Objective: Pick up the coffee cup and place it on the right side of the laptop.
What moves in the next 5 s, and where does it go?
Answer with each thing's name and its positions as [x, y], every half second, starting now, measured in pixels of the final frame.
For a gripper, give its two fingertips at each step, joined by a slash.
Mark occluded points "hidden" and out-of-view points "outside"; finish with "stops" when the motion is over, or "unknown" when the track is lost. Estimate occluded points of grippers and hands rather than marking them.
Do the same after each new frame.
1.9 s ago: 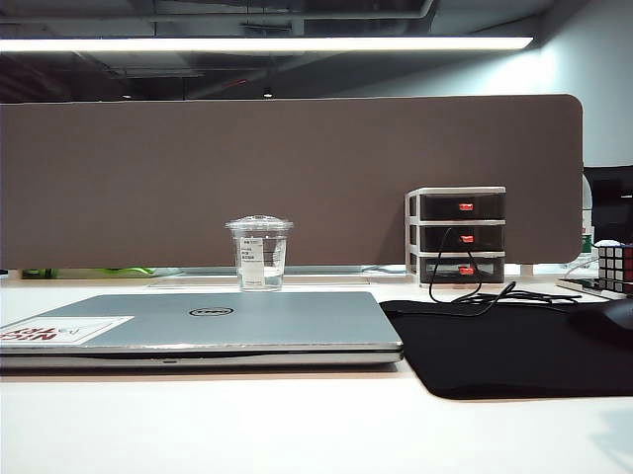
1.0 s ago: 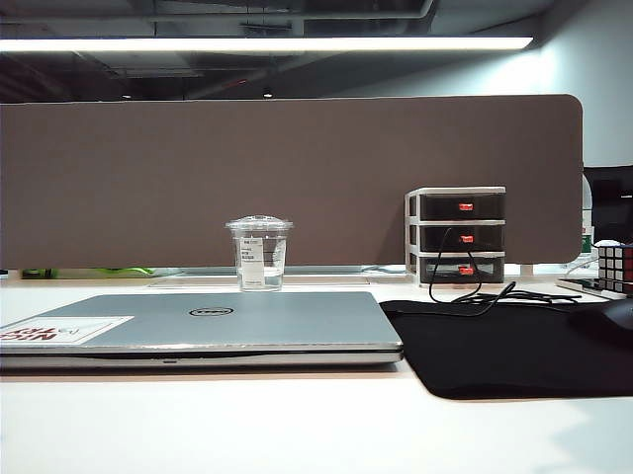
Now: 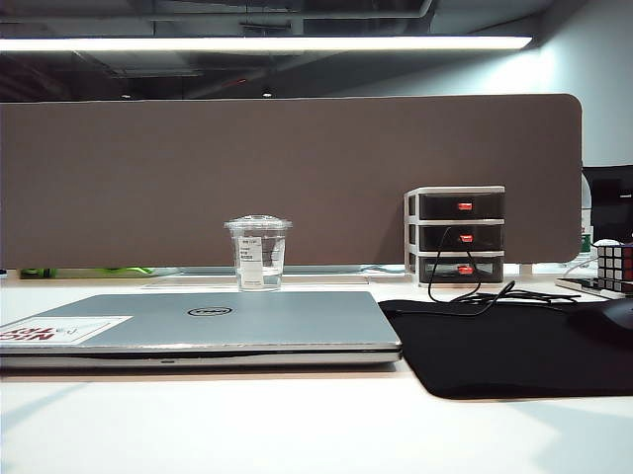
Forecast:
robot's left gripper: outside outside/[0, 29] [14, 114]/[75, 87] [54, 178]/[112, 166] [154, 218]/[186, 206] [191, 240]/[215, 236] [222, 253]/[240, 252] [245, 262]/[263, 262] [260, 260]/[278, 265] [262, 254]/[283, 261] [260, 246]/[283, 251]

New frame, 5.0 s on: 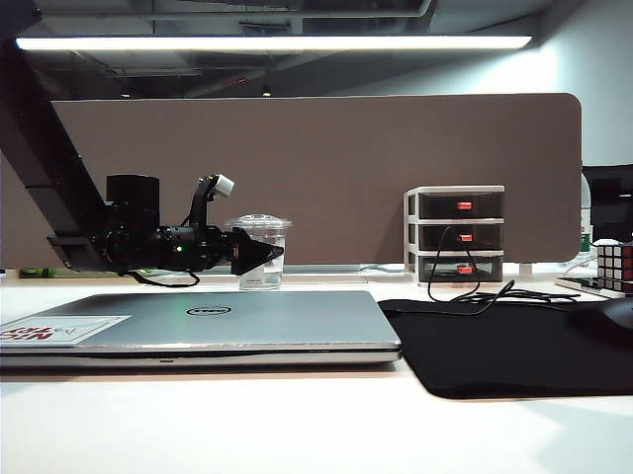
clear plastic lidded cup: [259, 252] [259, 252] [262, 250] [290, 239] [360, 207] [425, 203] [474, 222] [482, 253] [486, 268] [483, 272] [480, 273]
robot's left gripper: [260, 246]/[283, 251] [261, 246]/[282, 251] [266, 245]/[280, 248] [294, 230]/[303, 233] [374, 192]/[382, 193] [448, 189]/[446, 186] [503, 212]/[496, 209] [515, 242]/[506, 247] [515, 250]/[505, 258] [516, 247]/[502, 259] [513, 244]/[496, 255]

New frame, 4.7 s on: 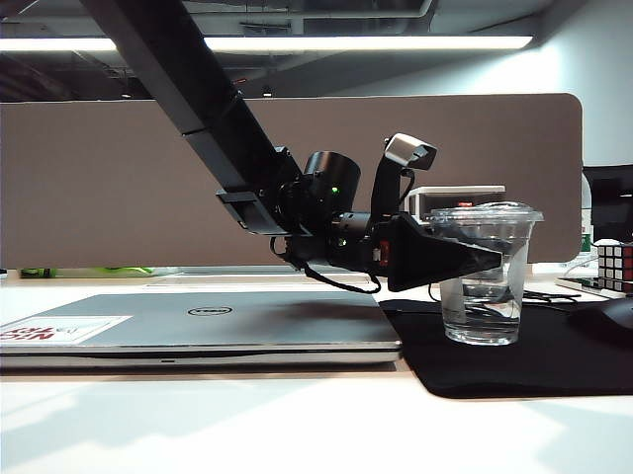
robot's left gripper: [514, 247]/[501, 259] [509, 242]/[489, 252] [465, 240]/[446, 249] [441, 237]/[419, 242] [384, 241]/[367, 234] [338, 198]/[324, 190] [277, 159]/[277, 158] [242, 146]/[243, 145] [189, 61]/[191, 61] outside outside

